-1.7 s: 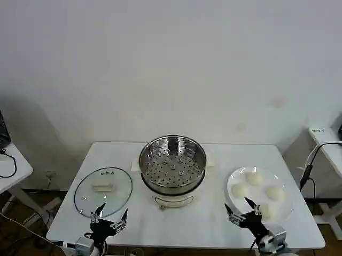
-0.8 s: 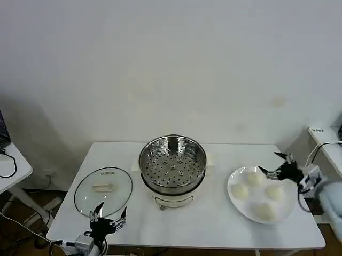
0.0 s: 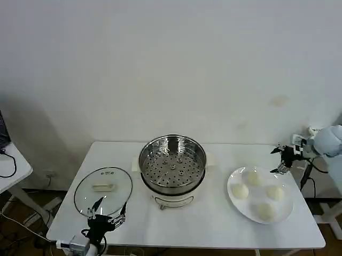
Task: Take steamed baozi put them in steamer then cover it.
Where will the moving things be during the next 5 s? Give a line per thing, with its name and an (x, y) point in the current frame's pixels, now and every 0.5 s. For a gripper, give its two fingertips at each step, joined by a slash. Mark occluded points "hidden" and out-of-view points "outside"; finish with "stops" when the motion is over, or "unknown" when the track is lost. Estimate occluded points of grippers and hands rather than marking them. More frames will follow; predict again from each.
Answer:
white steamed baozi: (254, 178) (254, 178) (254, 178) (254, 178) (254, 177) (249, 166) (238, 142) (221, 134) (201, 136) (181, 138) (175, 142)
robot's left gripper: (105, 194)/(126, 199) (105, 196)/(126, 200) (105, 197)/(126, 200) (105, 197)/(126, 201) (106, 198)/(126, 202) (106, 198)/(126, 202) (102, 197)/(123, 200) (98, 197)/(119, 199) (98, 201)/(119, 203) stops
robot's right gripper: (266, 175)/(266, 160) (261, 181)/(259, 166) (258, 185)/(256, 170) (255, 186)/(254, 173) (255, 182)/(255, 173) (256, 173)/(256, 164) (234, 139)/(233, 130) (209, 134)/(203, 125) (188, 138)/(178, 133) (182, 139)/(172, 137) (179, 146)/(169, 144)

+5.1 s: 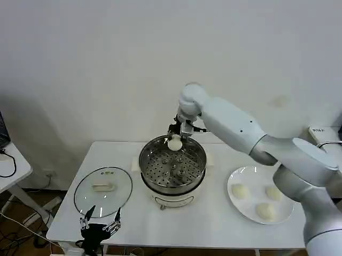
white steamed baozi: (175, 143) (173, 147) (172, 150) stops
robot's right gripper: (178, 147)/(168, 146) (176, 152)/(165, 150) (179, 152)/(163, 148) (178, 146)/(162, 141) (200, 143)/(187, 131) (236, 158)/(230, 141) (240, 181)/(236, 165) (238, 195)/(235, 179) (240, 198)/(237, 183) (241, 200)/(238, 185) (239, 198)/(237, 187)

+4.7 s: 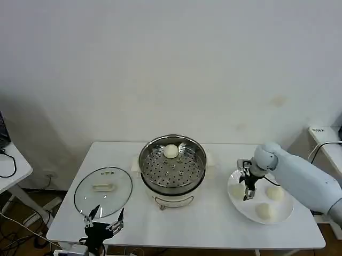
white steamed baozi: (239, 191) (242, 186) (245, 181) (230, 160) (203, 141) (173, 146) (159, 155) (156, 164) (156, 166) stops
robot's left gripper: (102, 202)/(123, 205) (102, 202)/(123, 205) (103, 200)/(124, 203) (102, 194)/(123, 197) (98, 192)/(120, 194) (97, 190)/(119, 192) (98, 190)/(119, 192) (98, 190)/(120, 192) (99, 190)/(120, 192) (102, 191)/(122, 192) (98, 190)/(119, 192)
robot's right gripper: (240, 200)/(237, 186) (240, 197)/(238, 187) (246, 181)/(245, 171) (230, 156)/(229, 145) (192, 149)/(191, 138) (166, 156)/(166, 145) (153, 166)/(153, 156) (154, 172)/(153, 161) (155, 174)/(154, 160) (166, 168)/(164, 153) (203, 159)/(199, 143)

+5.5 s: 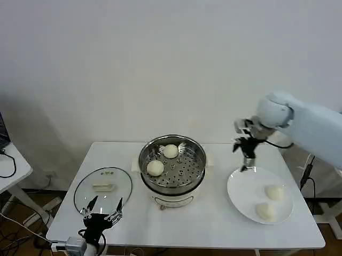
white steamed baozi: (265, 211) (265, 211) (265, 211) (265, 211) (265, 211) (265, 211) (265, 210) (259, 192) (242, 152) (209, 139) (188, 149)
robot's left gripper: (100, 193)/(121, 194) (98, 195)/(120, 197) (100, 195)/(121, 197) (102, 196)/(123, 198) (102, 197)/(123, 198) (103, 196)/(123, 198) (103, 196)/(124, 198) (103, 195)/(123, 197) (98, 197)/(119, 198) (94, 201)/(115, 202) (94, 199)/(116, 201)
robot's right gripper: (246, 177)/(240, 160) (258, 201)/(252, 184) (267, 214)/(261, 197) (271, 221)/(264, 204) (269, 222)/(262, 205) (267, 220)/(262, 204) (267, 217)/(263, 206) (265, 197)/(262, 187) (236, 151)/(232, 141) (206, 147)/(197, 139) (188, 154)/(177, 150)

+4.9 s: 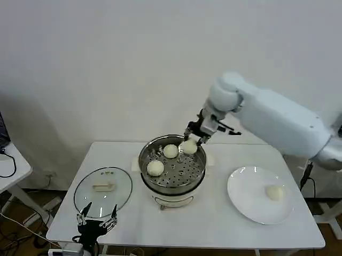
white steamed baozi: (190, 146) (180, 159) (173, 171) (172, 179) (172, 182) stops
robot's left gripper: (94, 199)/(116, 201) (93, 197)/(115, 199) (94, 196)/(116, 198) (94, 196)/(116, 198) (97, 197)/(119, 199) (99, 196)/(120, 199) (102, 193)/(123, 196) (105, 189)/(127, 192) (105, 189)/(126, 193) (103, 191)/(124, 194) (103, 192)/(124, 195)
robot's right gripper: (191, 151)/(181, 147) (182, 164)/(171, 163) (179, 175)/(168, 173) (177, 184)/(166, 183) (184, 190)/(165, 188) (185, 179)/(167, 176) (195, 162)/(177, 154) (238, 164)/(227, 147) (265, 179)/(259, 162) (274, 189)/(268, 173) (275, 196)/(269, 180)

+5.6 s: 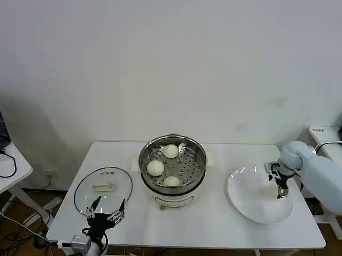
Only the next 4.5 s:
white steamed baozi: (275, 193) (275, 193) (274, 192) (273, 189) (259, 171) (226, 147) (197, 140) (184, 152) (184, 159) (189, 162)
robot's left gripper: (103, 193)/(124, 196) (105, 194)/(125, 197) (105, 195)/(125, 197) (106, 195)/(126, 197) (106, 195)/(126, 197) (99, 191)/(120, 192) (97, 186)/(118, 188) (95, 184)/(117, 185) (94, 181)/(116, 182) (95, 180)/(116, 181)
robot's right gripper: (275, 199)/(269, 184) (278, 202)/(271, 187) (277, 201)/(272, 189) (276, 195)/(272, 185) (258, 174)/(256, 164) (222, 149)/(221, 139) (186, 146)/(184, 135) (180, 160)/(177, 149) (187, 168)/(185, 158) (191, 171)/(187, 156)

